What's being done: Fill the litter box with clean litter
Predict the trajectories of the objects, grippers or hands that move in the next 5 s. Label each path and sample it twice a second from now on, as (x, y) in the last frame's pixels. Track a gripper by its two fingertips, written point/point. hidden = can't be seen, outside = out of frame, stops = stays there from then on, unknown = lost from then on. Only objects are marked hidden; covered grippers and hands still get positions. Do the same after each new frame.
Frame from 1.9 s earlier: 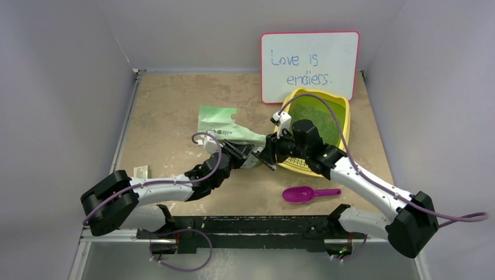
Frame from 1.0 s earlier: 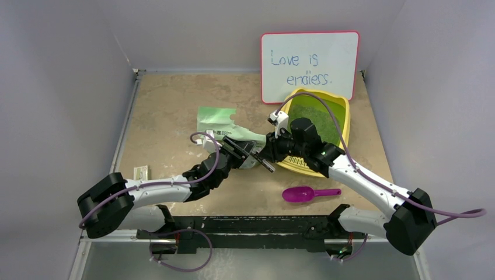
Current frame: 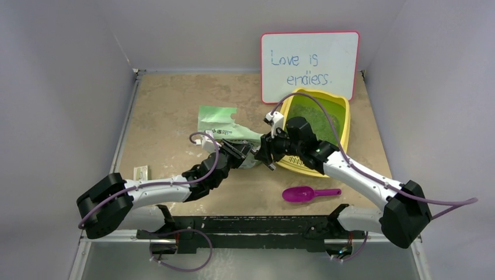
robot's left gripper: (249, 146)/(251, 143) (249, 146)/(251, 143) (248, 147)/(253, 142) (248, 145)/(250, 143) (246, 144)/(248, 142) (246, 144)/(248, 142) (246, 144)/(248, 142) (246, 144)/(248, 142) (243, 147)/(249, 139) (235, 148)/(244, 142) (236, 139)/(249, 141)

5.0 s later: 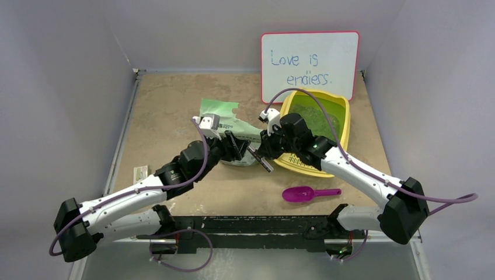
bag sealing clip: (260, 158) (260, 158) (260, 158) (260, 158) (261, 157) (262, 148) (262, 133) (253, 134) (247, 137) stops
robot's left gripper: (235, 138)/(249, 140) (222, 127)/(237, 144) (226, 124)/(230, 146) (232, 121)/(234, 142) (231, 128)/(232, 141) (230, 136)/(230, 137) stops
robot's right gripper: (259, 150)/(261, 149) (259, 150)/(261, 149) (259, 150)/(261, 149) (259, 150)/(261, 149) (259, 150)/(261, 149) (261, 146)/(263, 144) (269, 135)/(270, 132) (264, 135)/(264, 132) (260, 136)/(260, 133) (263, 130)/(263, 127) (260, 132)/(260, 129)

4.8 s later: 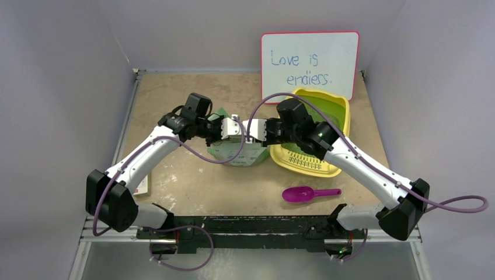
bag sealing clip: (246, 137) (244, 137) (244, 139) (249, 146) (254, 153) (250, 173) (244, 192) stops
robot's right gripper: (261, 131)/(261, 128) (258, 134)/(258, 130) (257, 134)/(257, 131) (257, 134)/(258, 130) (262, 152)/(263, 149) (255, 188)/(255, 185) (248, 193)/(248, 190) (246, 194)/(246, 190) stops

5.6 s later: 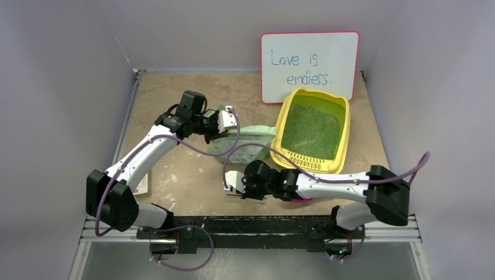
bag sealing clip: (244, 196) (265, 151) (260, 142) (251, 138) (244, 135) (244, 135) (245, 134) (245, 131) (243, 129) stops
robot's right gripper: (245, 192)/(245, 191) (271, 152)/(272, 151) (263, 125)/(264, 125) (259, 131)/(259, 131) (256, 131)/(256, 130) (256, 129)/(256, 129) (258, 132)/(258, 132) (255, 132)/(255, 131) (252, 130)/(252, 130) stops

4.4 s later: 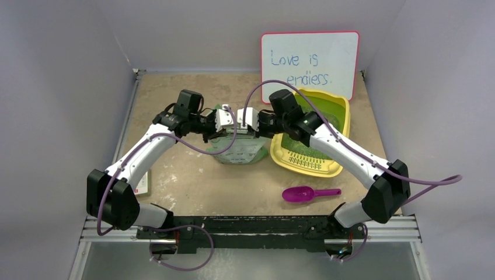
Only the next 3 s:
green litter bag: (237, 139) (237, 139) (238, 140) (238, 143) (236, 147) stops
bag sealing clip: (243, 128) (242, 128) (243, 130) (247, 134) (248, 145) (247, 154) (247, 155)
robot's left gripper: (228, 134)/(228, 135) (228, 134)/(228, 134) (228, 134)/(228, 135) (228, 129)/(229, 138) (231, 125)/(232, 144) (222, 109)/(233, 127) (155, 105)/(181, 100)
robot's right gripper: (250, 130)/(250, 130) (250, 129)/(250, 129) (253, 138)/(254, 122) (264, 149)/(275, 126) (260, 151)/(278, 140) (264, 144)/(283, 137) (309, 102)/(333, 105)

